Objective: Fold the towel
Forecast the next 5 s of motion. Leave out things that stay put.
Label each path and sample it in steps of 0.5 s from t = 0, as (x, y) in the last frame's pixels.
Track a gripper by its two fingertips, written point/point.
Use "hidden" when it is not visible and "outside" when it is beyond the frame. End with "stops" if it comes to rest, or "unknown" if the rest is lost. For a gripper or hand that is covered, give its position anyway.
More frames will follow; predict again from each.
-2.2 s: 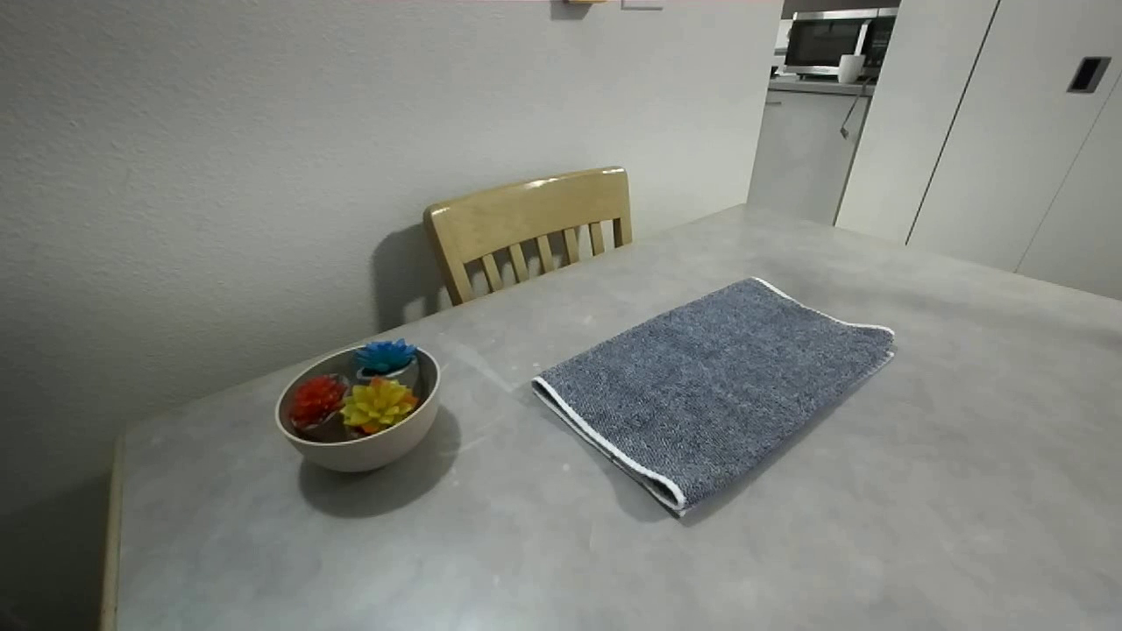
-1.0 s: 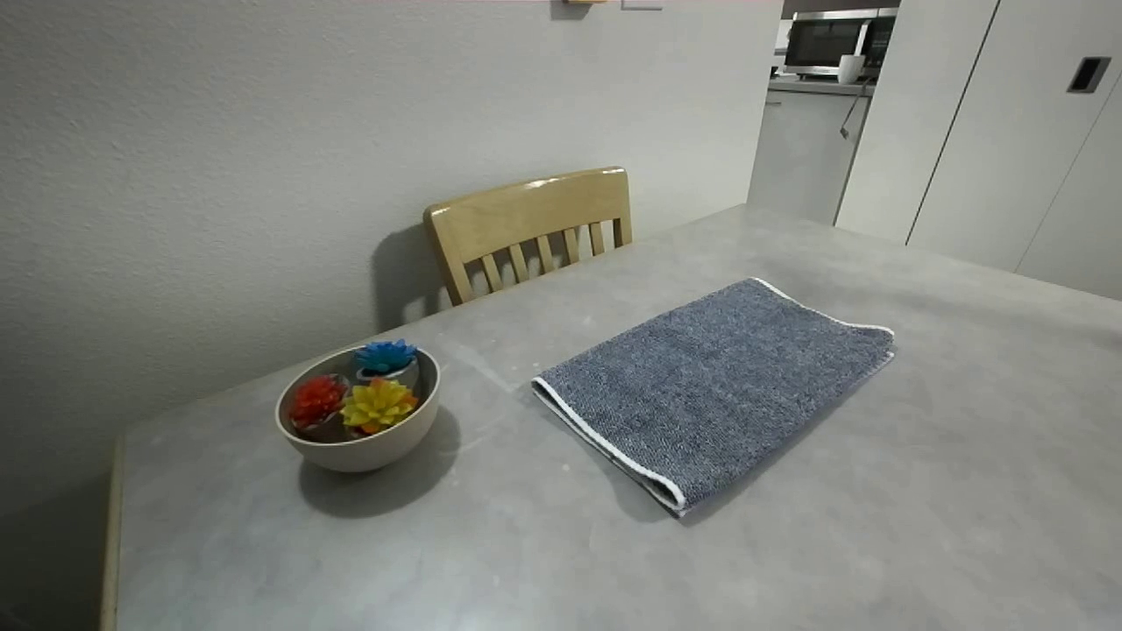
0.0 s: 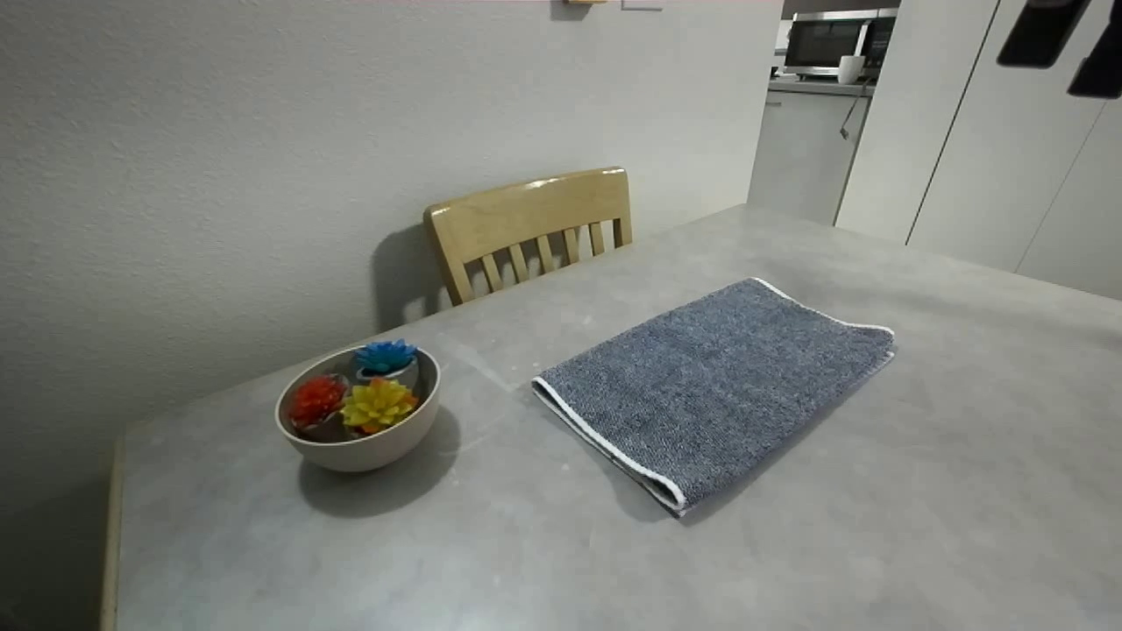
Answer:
black two-finger robot gripper: (1024, 63)/(1092, 93) (955, 127)/(1034, 83) (886, 193)/(962, 128) (816, 259)/(888, 188) (746, 324)/(813, 248) (706, 355)/(776, 279) (671, 380)/(745, 306) (637, 406)/(714, 334) (624, 452)/(694, 379) (613, 466)/(677, 393) (603, 468)/(660, 395)

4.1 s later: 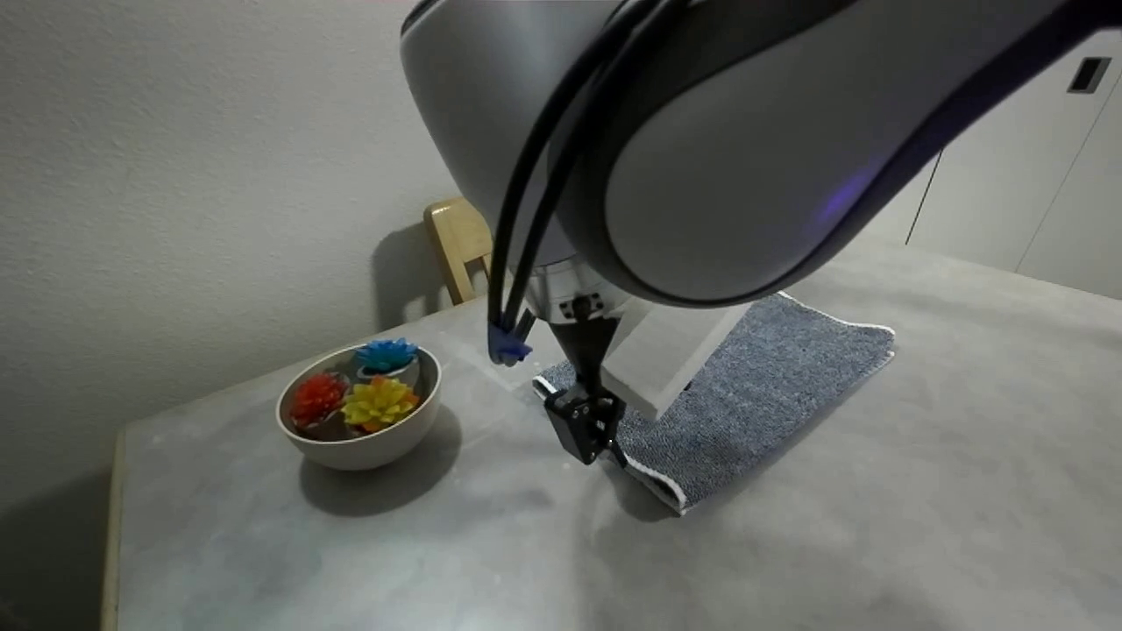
blue-gray striped towel: (712, 382) (712, 382) (712, 382) (712, 382) (712, 382) (712, 382) (712, 381) (705, 383) (700, 383) (718, 366) (722, 344)
black two-finger robot gripper: (621, 464)/(689, 391) (611, 466)/(672, 393) (601, 468)/(655, 396) (592, 471)/(640, 401) (590, 471)/(628, 421) (595, 454)/(609, 437) (603, 429)/(613, 417) (601, 424)/(611, 413) (604, 415)/(613, 404) (639, 368)/(646, 356) (682, 314)/(685, 301)

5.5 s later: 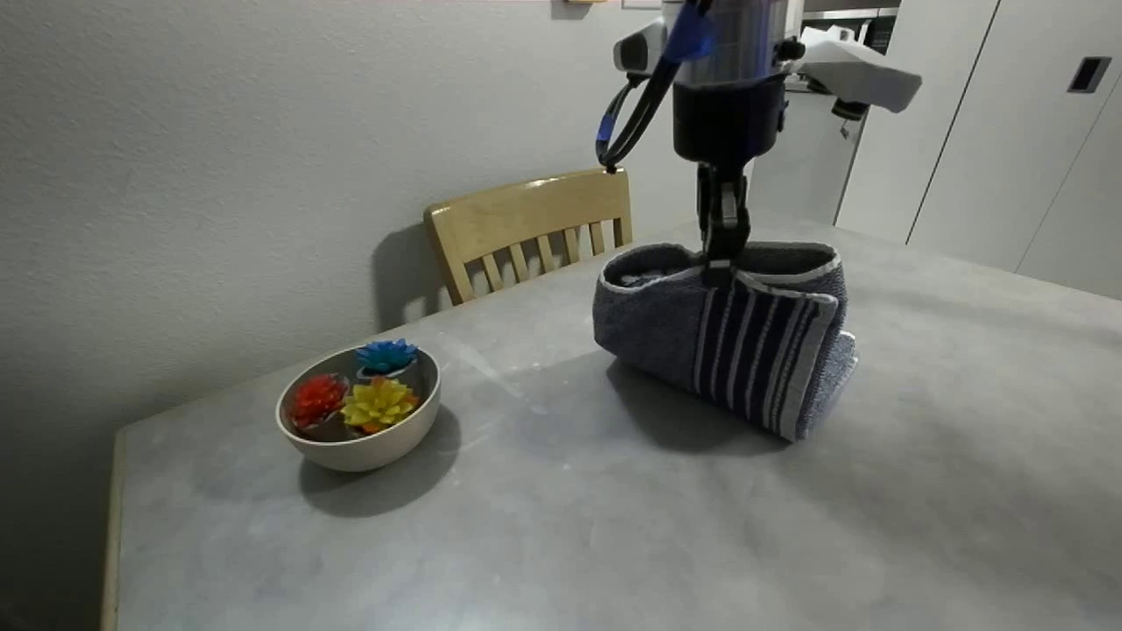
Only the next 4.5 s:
blue-gray striped towel: (729, 335) (735, 329) (746, 324) (767, 319) (788, 314) (791, 312) (783, 312) (775, 312) (763, 340) (757, 352)
black two-finger robot gripper: (717, 287)/(724, 273) (732, 277)/(738, 262) (754, 268)/(760, 254) (786, 263)/(793, 251) (818, 258)/(826, 247) (823, 256)/(832, 245) (811, 255)/(820, 244) (798, 254)/(807, 244) (783, 235)/(795, 213) (803, 197)/(818, 177)

